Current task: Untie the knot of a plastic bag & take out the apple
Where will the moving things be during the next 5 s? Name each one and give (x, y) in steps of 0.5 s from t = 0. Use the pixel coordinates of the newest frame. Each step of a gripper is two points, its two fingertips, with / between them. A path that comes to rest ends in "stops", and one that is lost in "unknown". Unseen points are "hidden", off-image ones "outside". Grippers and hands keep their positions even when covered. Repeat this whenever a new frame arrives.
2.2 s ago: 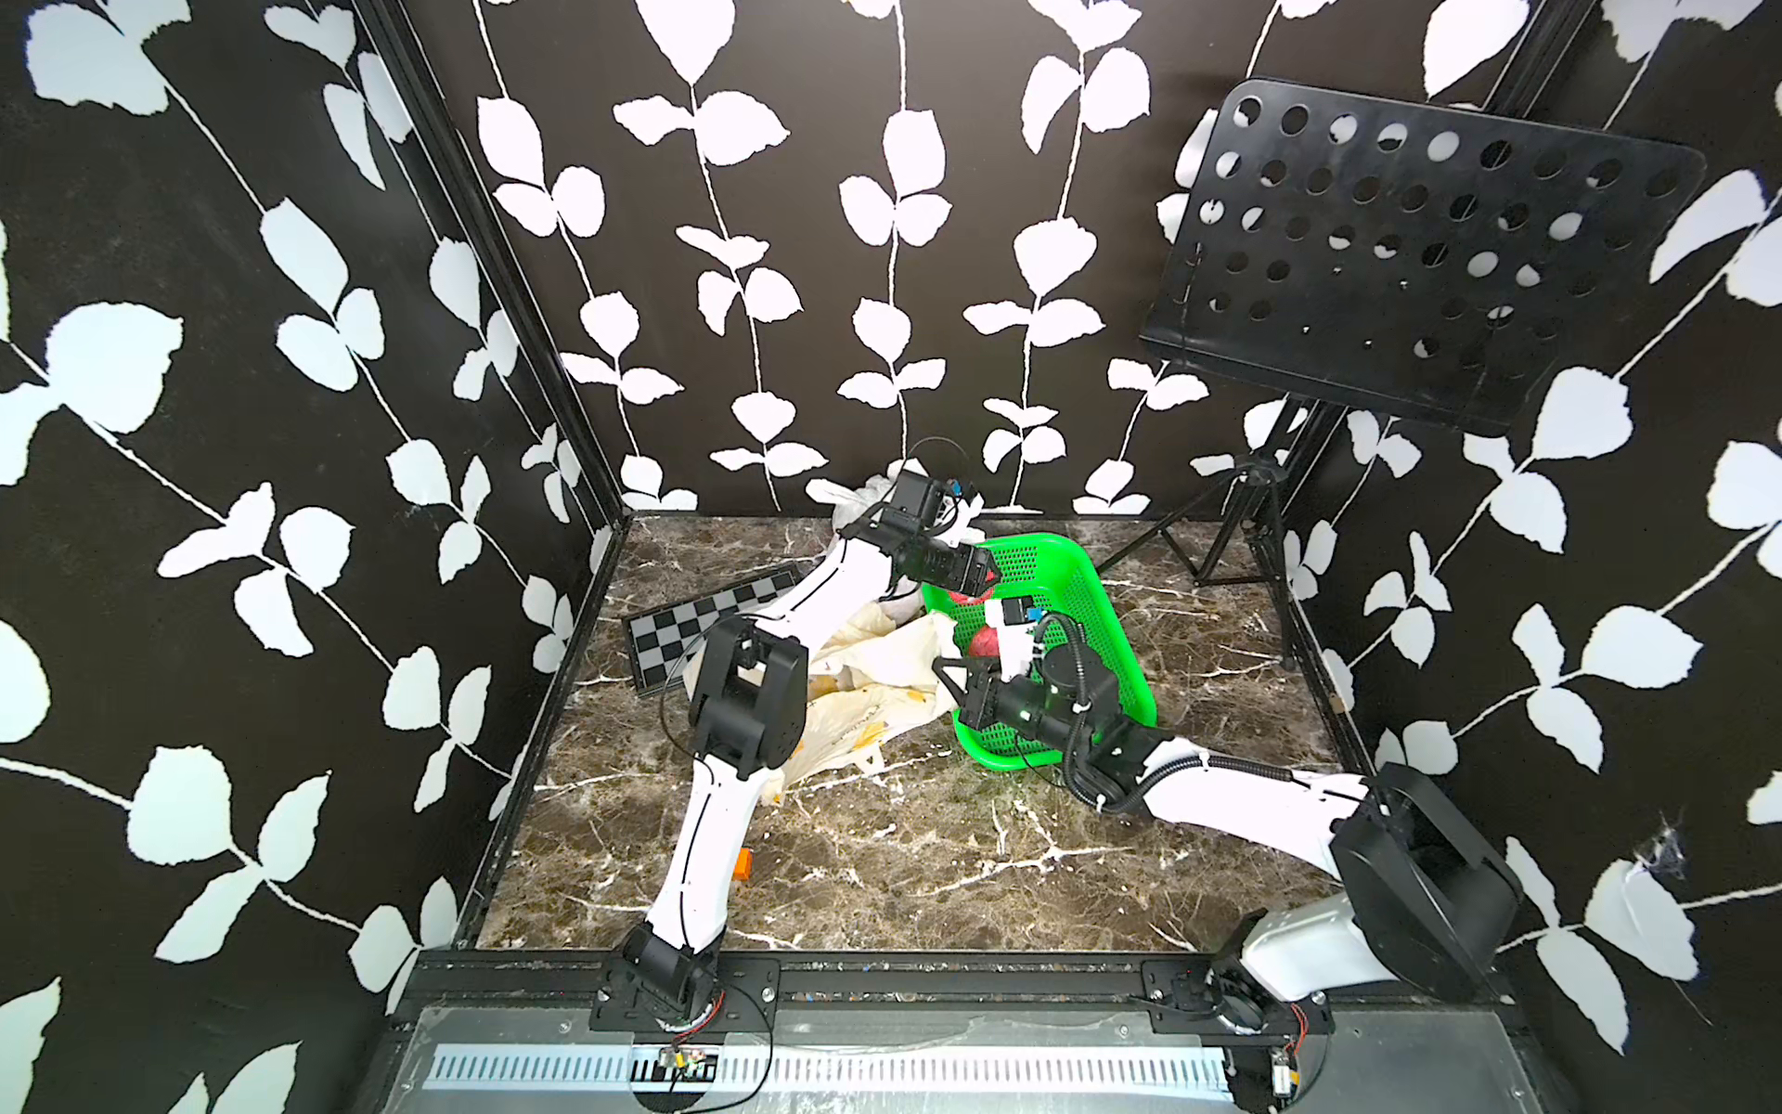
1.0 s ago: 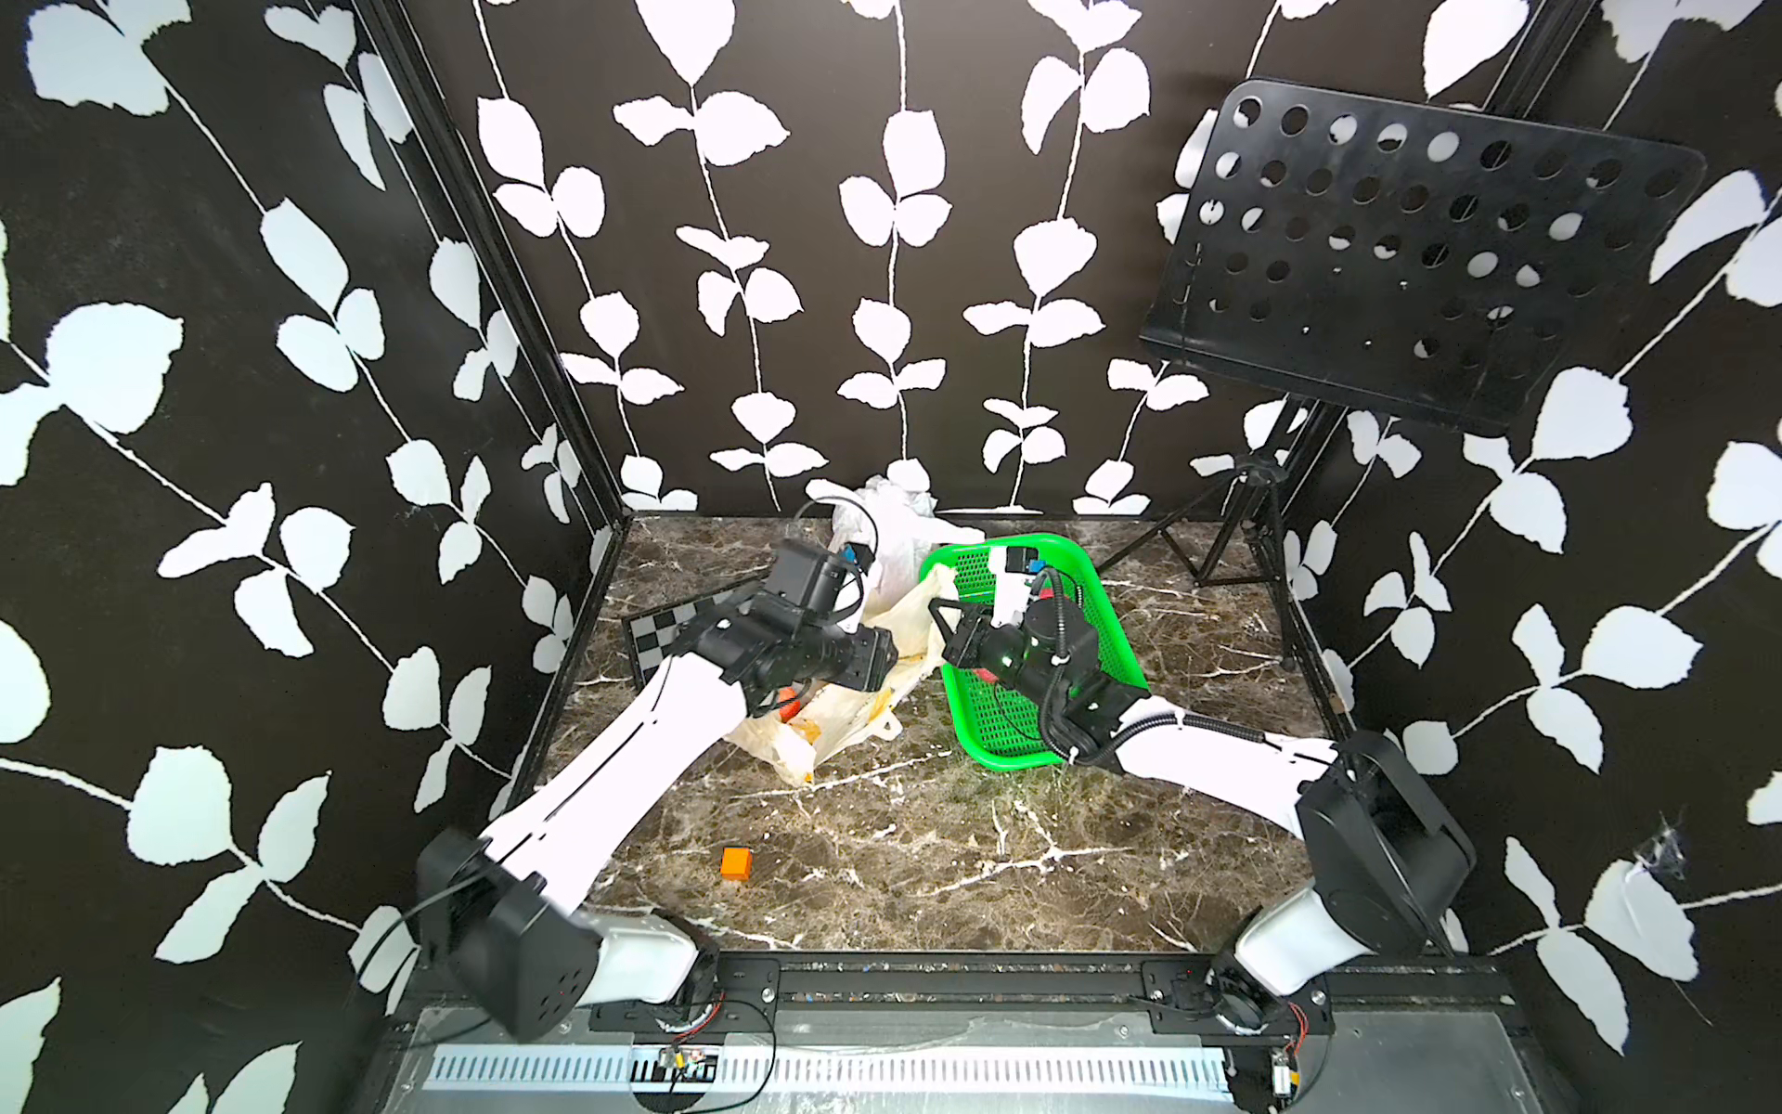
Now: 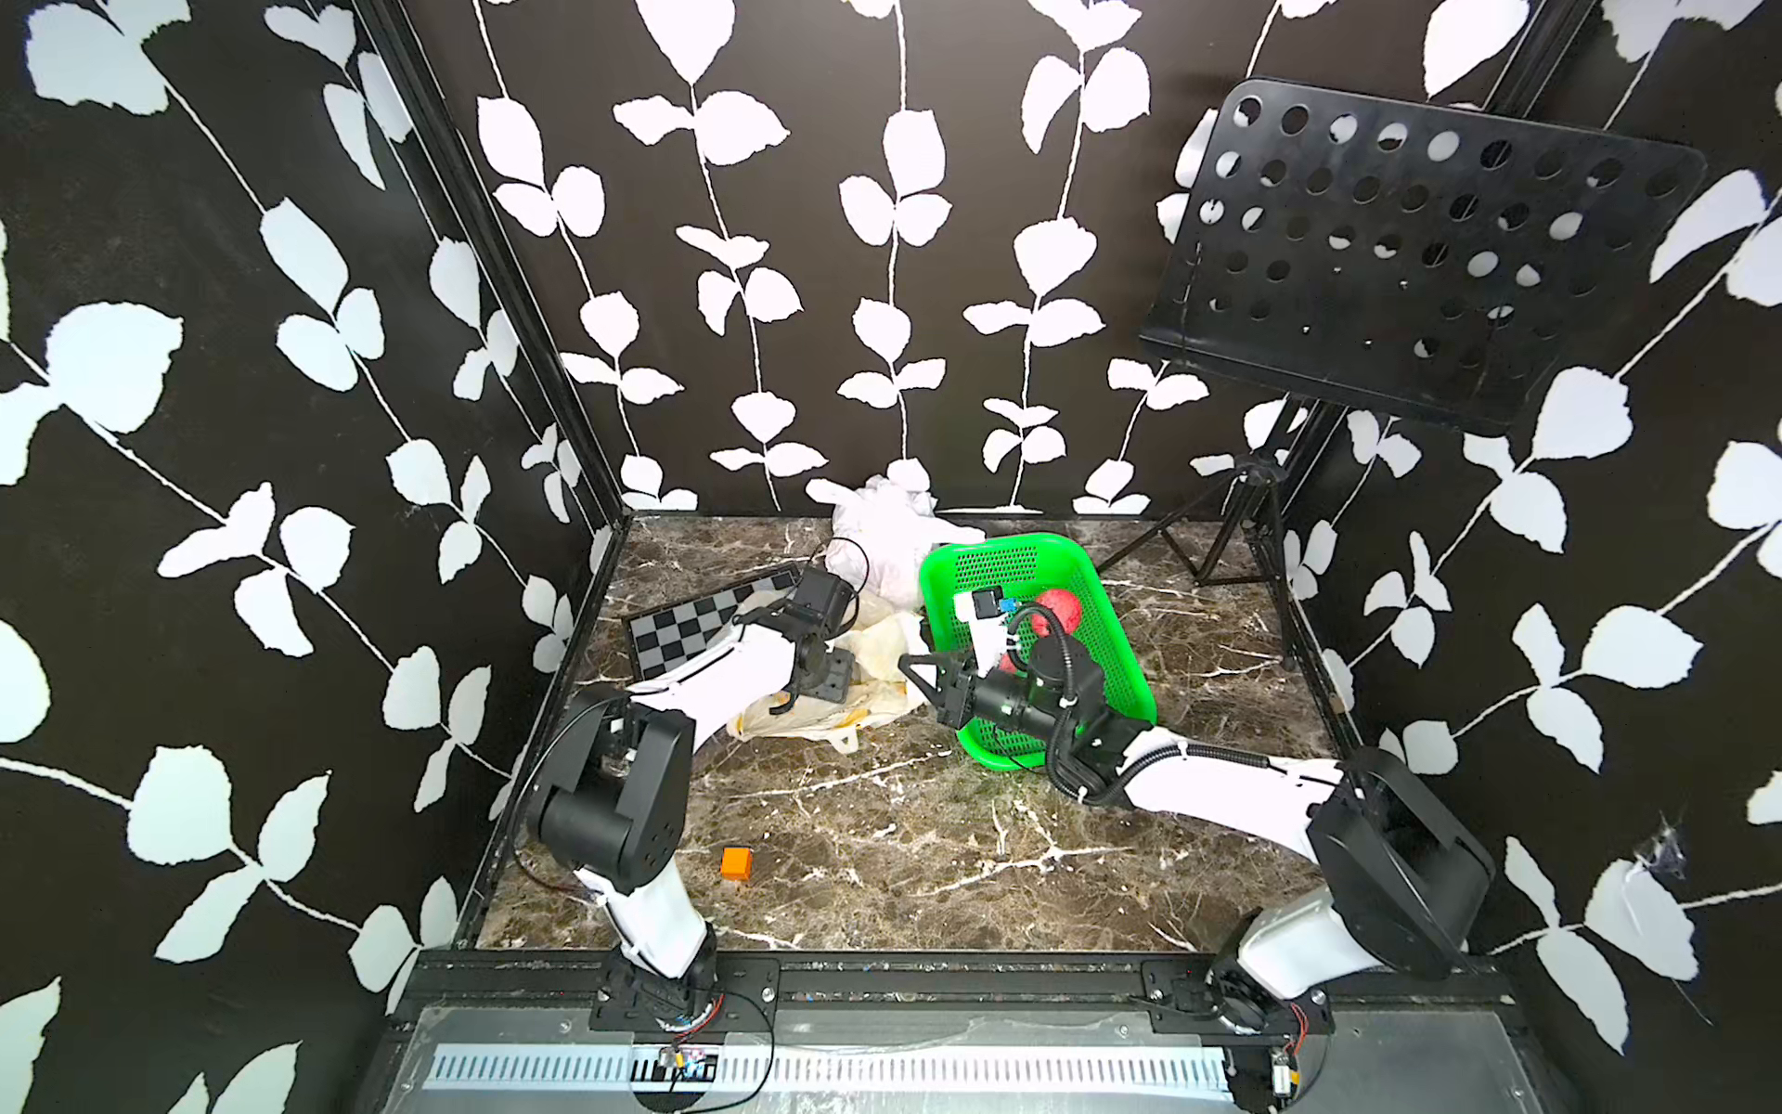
cream printed plastic bag: (824, 682) (822, 673) (817, 671) (810, 673) (794, 671) (790, 671) (807, 676) (822, 691) (831, 692) (838, 686) (808, 664)
orange-red apple: hidden hidden (758, 682) (754, 689) (779, 670) (826, 638) (870, 608) (923, 545) (947, 546) (956, 578) (961, 596)
left gripper: (852, 671)/(841, 699) (825, 666)/(808, 690) (808, 673)/(784, 694) (801, 688)/(773, 707) (811, 667)/(791, 696) (848, 639)/(833, 678) (892, 614)/(873, 650) (945, 550)/(926, 584) (970, 535)/(951, 568) (980, 544)/(963, 577) (885, 495)/(872, 529)
right gripper: (897, 657)/(899, 666) (906, 654)/(910, 664) (905, 650)/(910, 660) (899, 648)/(902, 656) (901, 633)/(903, 641) (905, 609)/(907, 618) (912, 612)/(914, 620) (923, 644)/(926, 652) (929, 651)/(932, 659) (931, 646)/(934, 654) (894, 600)/(898, 610)

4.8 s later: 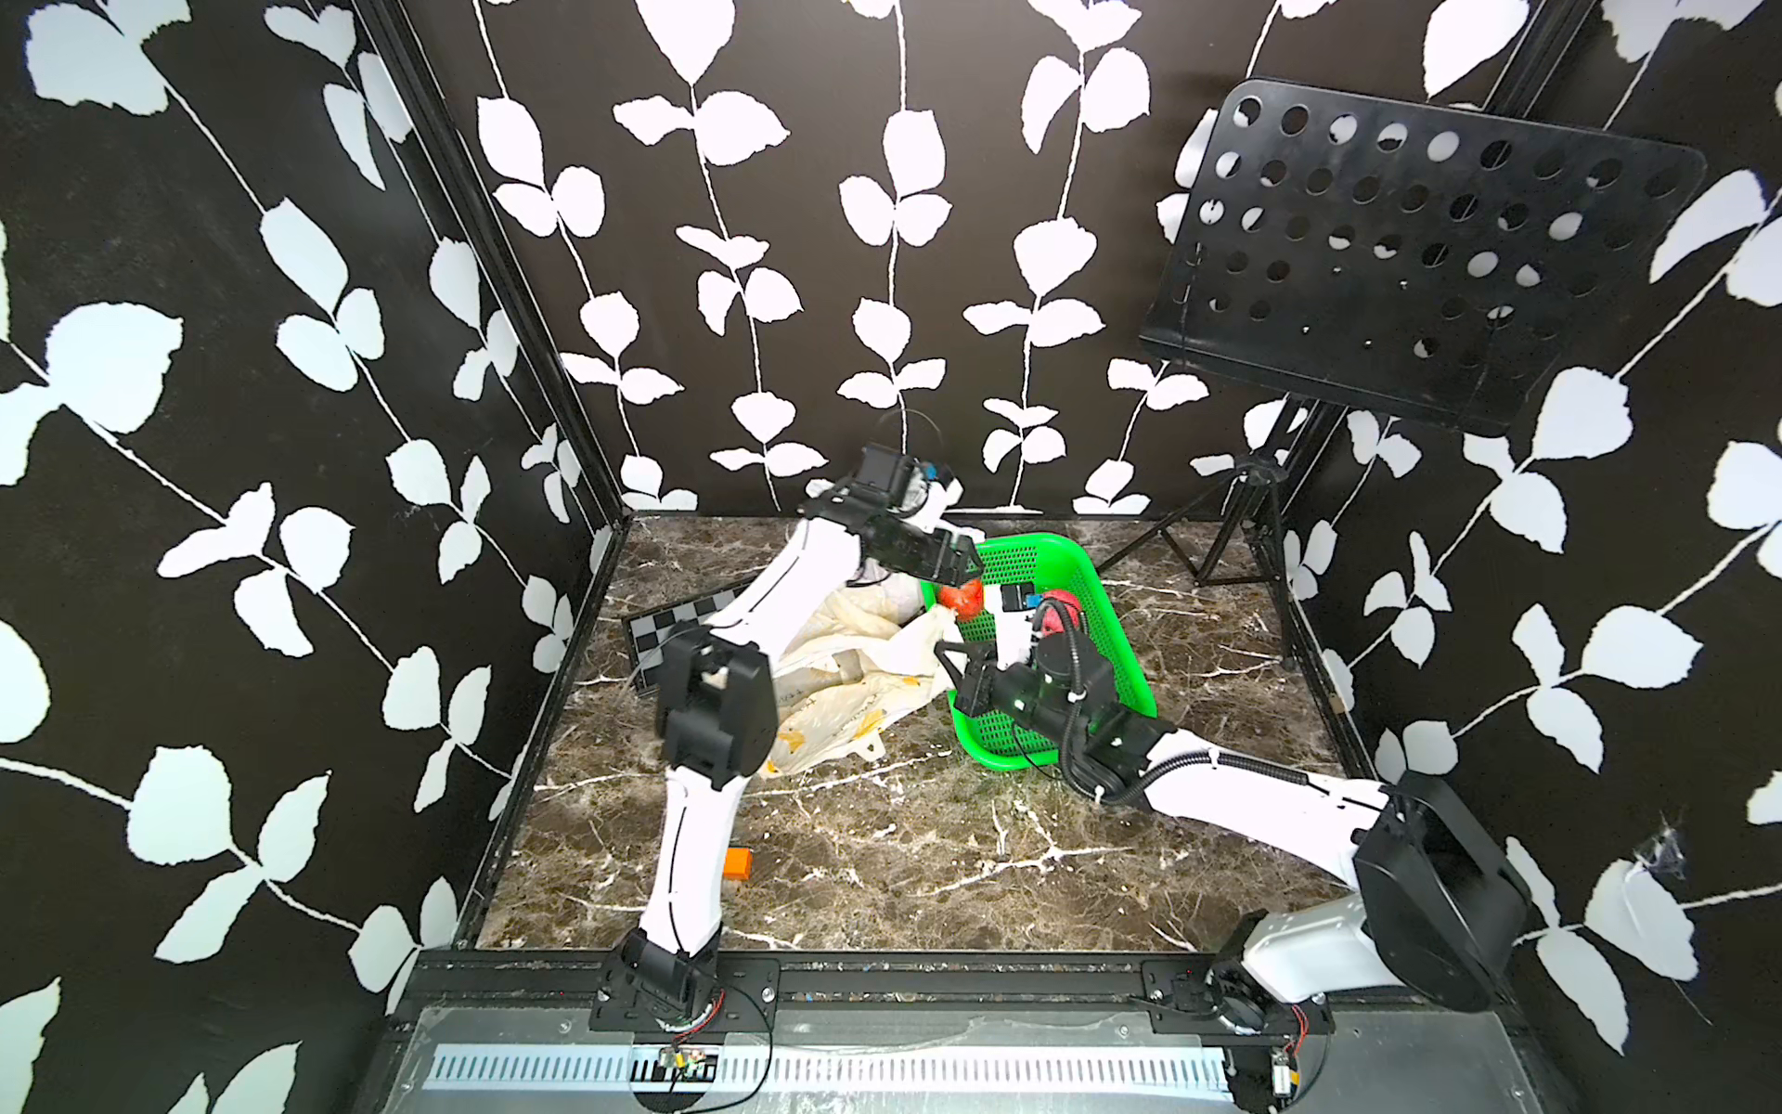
cream printed plastic bag: (841, 682) (781, 657) (762, 685) (767, 733) (766, 758) (760, 749) (753, 749) (752, 750) (747, 760) (738, 776) (734, 784)
white plastic bag: (888, 549) (888, 549) (888, 549) (888, 549) (888, 549) (888, 552) (888, 558) (875, 578) (863, 620) (873, 649) (874, 659)
left gripper: (986, 549)/(969, 582) (811, 465)/(800, 499) (803, 509)/(793, 542) (806, 581)/(790, 609) (823, 612)/(806, 637) (857, 575)/(844, 602) (908, 525)/(897, 551) (894, 543)/(879, 571) (879, 589)/(854, 624) (884, 626)/(845, 659) (887, 634)/(838, 665)
right gripper: (933, 643)/(936, 652) (867, 586)/(871, 599) (874, 677)/(865, 696) (919, 712)/(912, 739) (945, 677)/(958, 706) (948, 655)/(961, 691) (961, 653)/(977, 691) (966, 642)/(984, 682) (973, 617)/(992, 658) (944, 592)/(968, 628) (905, 604)/(934, 634)

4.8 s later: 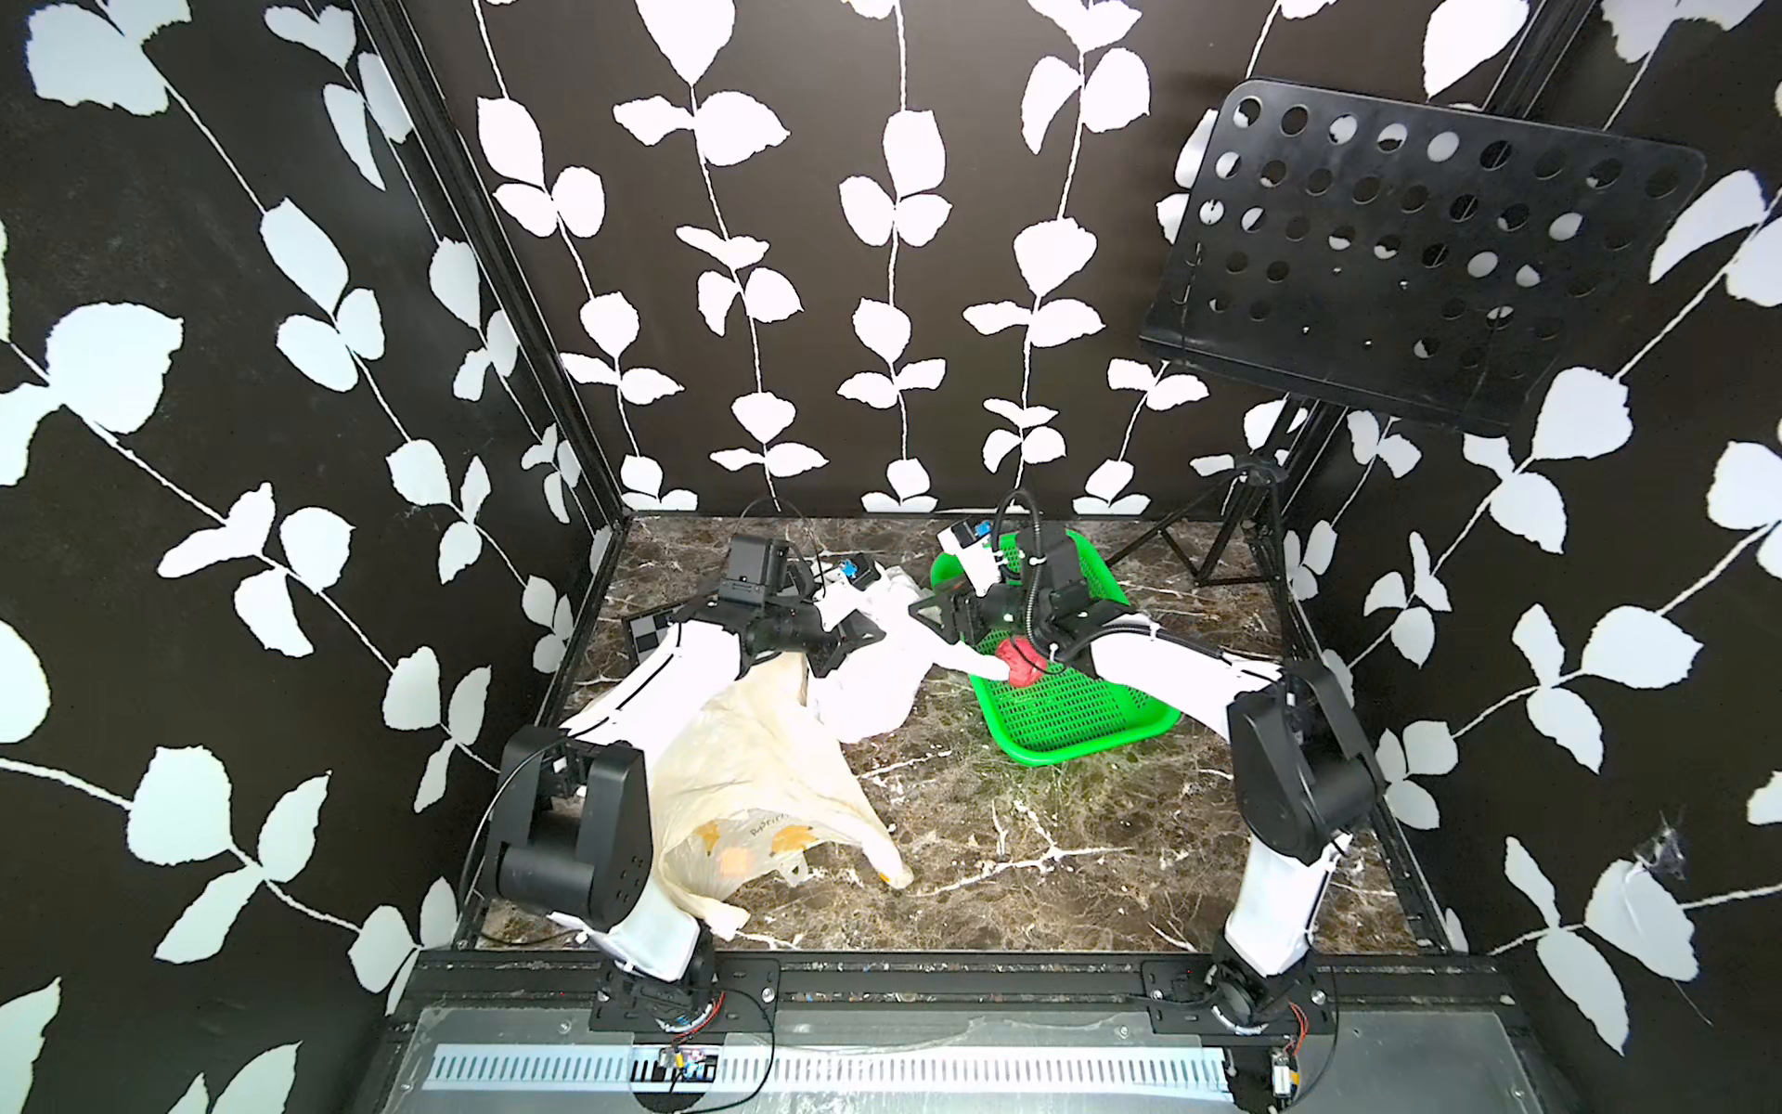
right gripper: (910, 607)/(938, 638) (897, 599)/(927, 629) (963, 568)/(983, 613) (902, 594)/(931, 628) (875, 610)/(909, 641) (924, 585)/(945, 612) (956, 567)/(967, 591) (952, 573)/(963, 600) stops

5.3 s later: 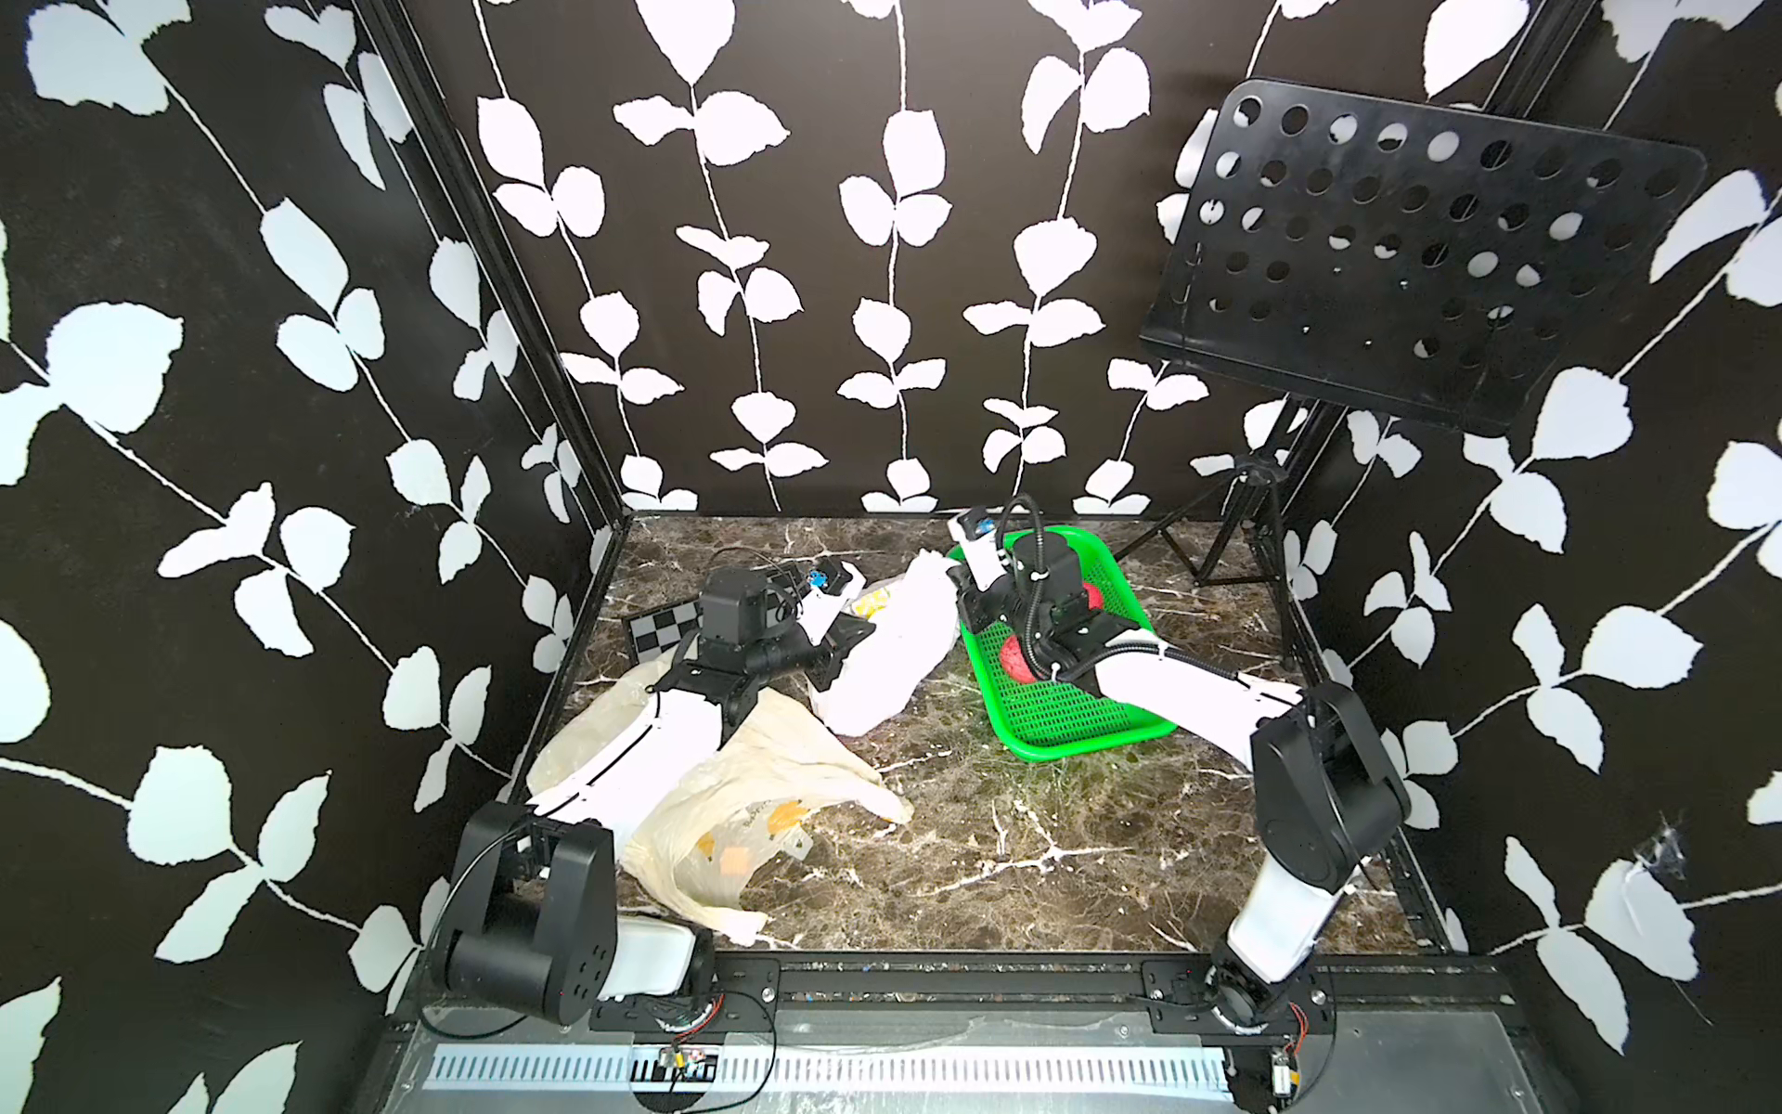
white plastic bag: (883, 646) (896, 625) (887, 629) (878, 608) (855, 603) (856, 619) (871, 627) (889, 615) (887, 610) (884, 627) (885, 636)
left gripper: (874, 627)/(833, 677) (869, 614)/(833, 659) (897, 578)/(860, 623) (864, 515)/(838, 570) (864, 496)/(826, 559) (870, 523)/(830, 579) (872, 545)/(830, 599) (873, 527)/(828, 588) (863, 512)/(826, 576) (866, 557)/(830, 617) (913, 594)/(877, 642)
right gripper: (949, 568)/(963, 607) (978, 549)/(984, 588) (964, 551)/(969, 588) (969, 540)/(969, 576) (1001, 544)/(1010, 589) (955, 590)/(970, 633) (960, 607)/(975, 646) (1018, 565)/(1032, 604) (1002, 553)/(1018, 592) (991, 582)/(1008, 620) (983, 593)/(1001, 631)

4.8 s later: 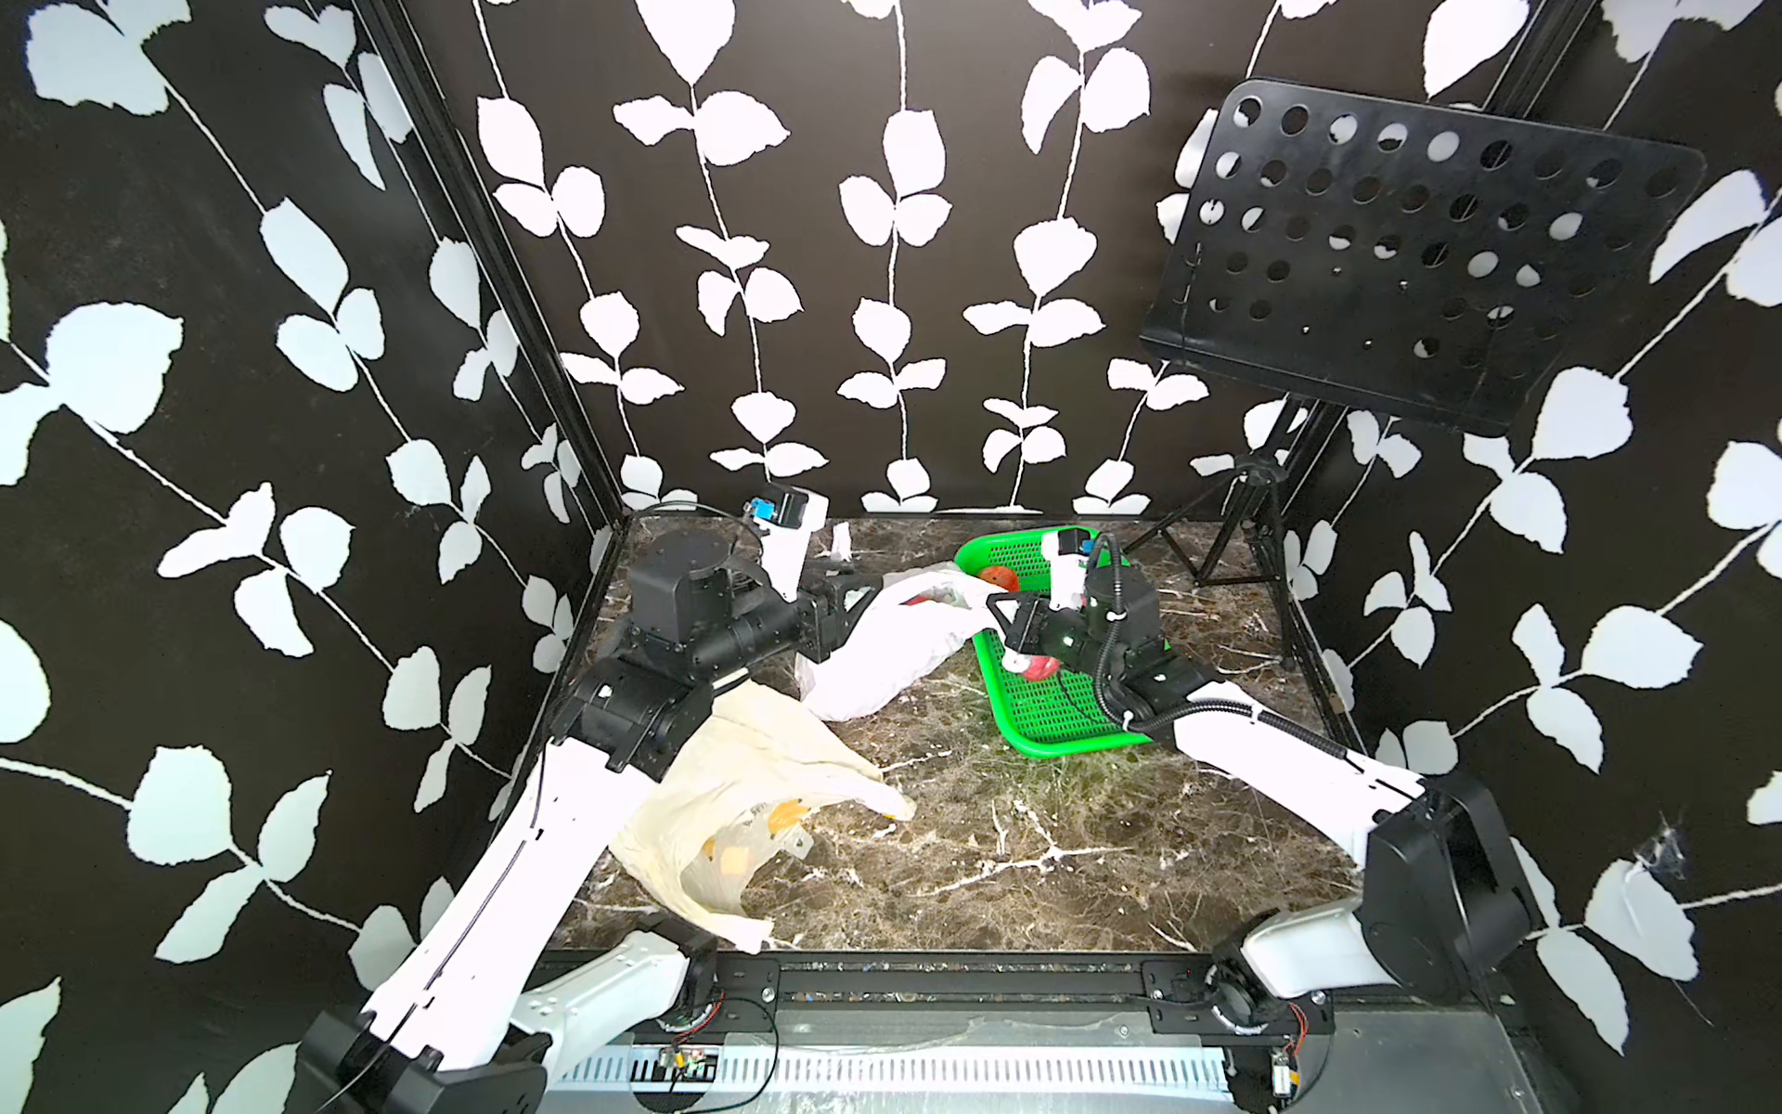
left gripper: (880, 585)/(838, 641) (963, 607)/(936, 643) (966, 585)/(947, 615) (950, 627)/(929, 659) (933, 668)/(911, 702) (926, 637)/(907, 671) (911, 675)/(892, 711) (920, 675)/(899, 711) (917, 642)/(899, 679) (897, 642)/(877, 678) (909, 658)/(883, 696)
right gripper: (986, 599)/(1002, 635) (980, 585)/(1000, 624) (988, 613)/(1013, 652) (992, 618)/(1012, 658) (996, 623)/(1011, 664) (992, 644)/(1014, 683) (1007, 658)/(1026, 699) (1006, 666)/(1026, 707) (1001, 680)/(1023, 721) (998, 686)/(1021, 727) (978, 696)/(1007, 735)

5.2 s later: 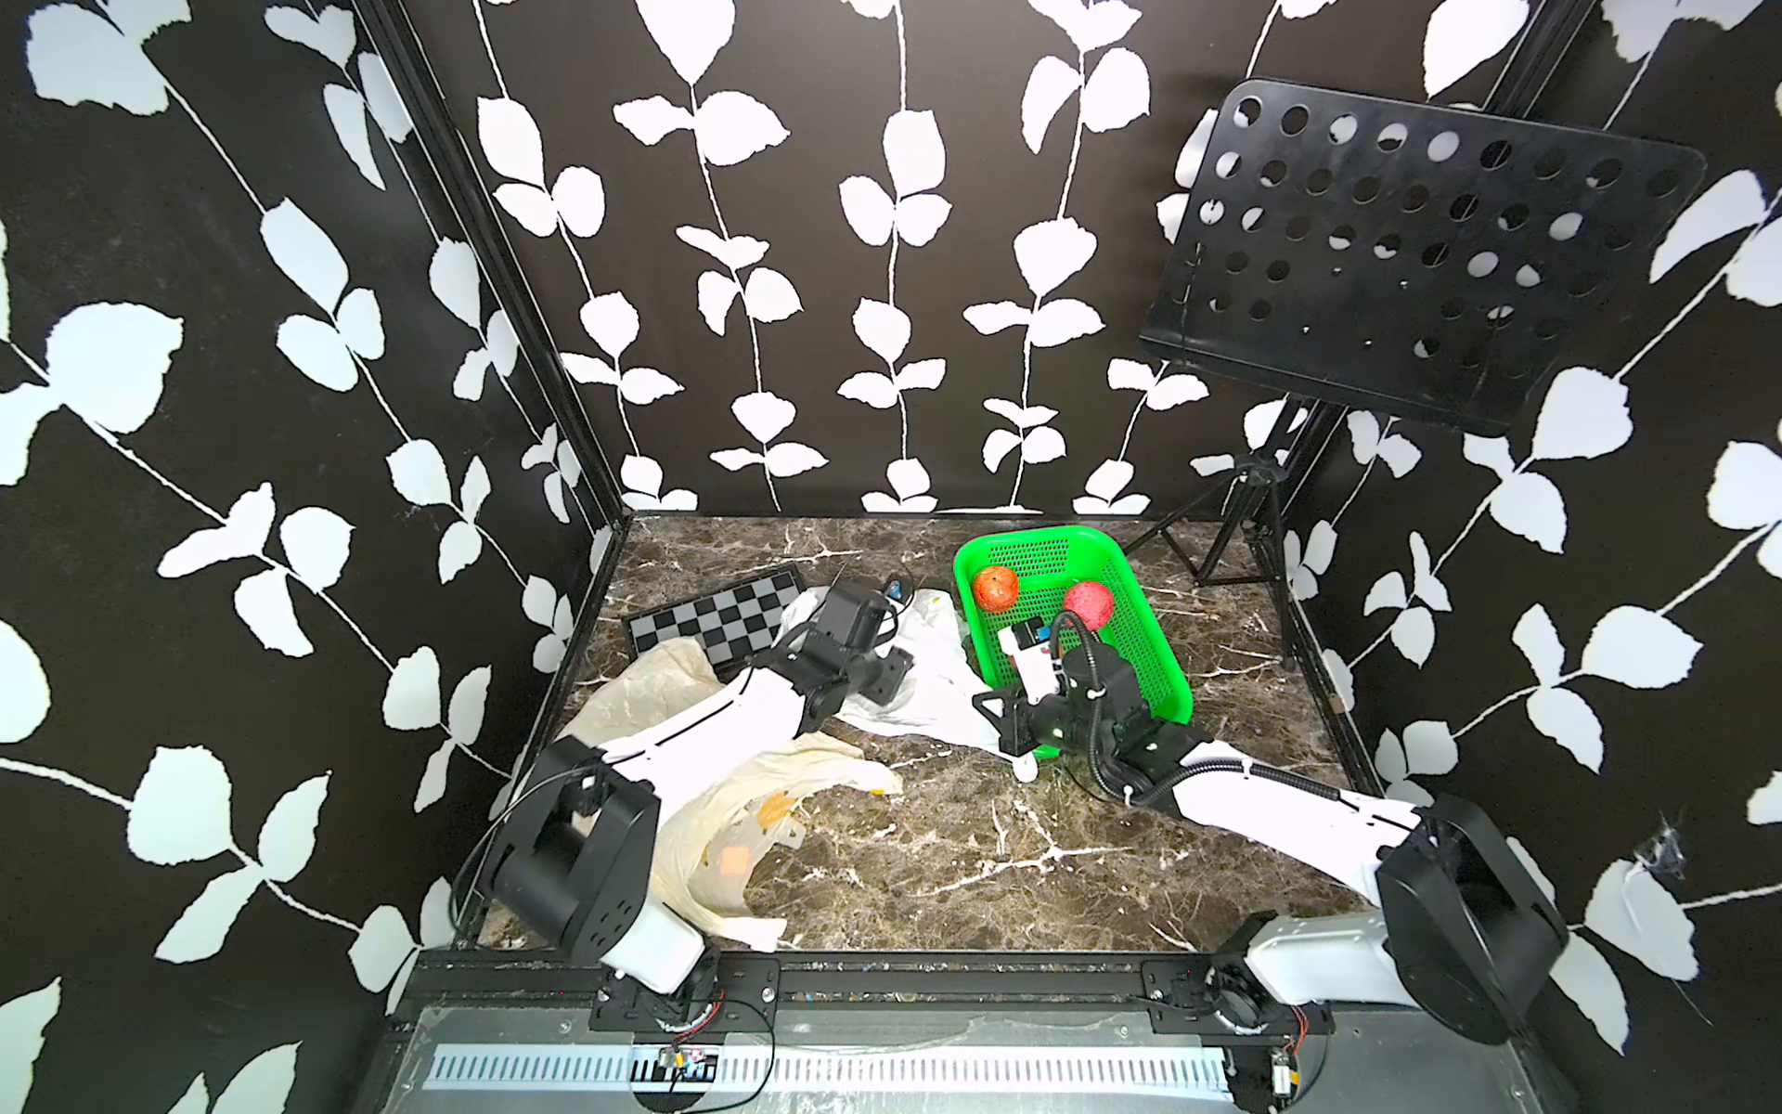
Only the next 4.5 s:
left gripper: (913, 663)/(885, 702) (910, 676)/(886, 707) (892, 689)/(867, 720) (874, 682)/(850, 715) (859, 661)/(841, 697) (825, 675)/(809, 714) (832, 680)/(815, 718) (863, 642)/(843, 679) (864, 656)/(845, 694) (867, 669)/(846, 708)
right gripper: (972, 699)/(1002, 738) (962, 714)/(997, 753) (939, 708)/(975, 749) (918, 699)/(951, 740) (901, 694)/(929, 733) (954, 646)/(978, 689) (978, 634)/(997, 678) (953, 684)/(976, 725) (953, 679)/(979, 721) (929, 656)/(962, 699)

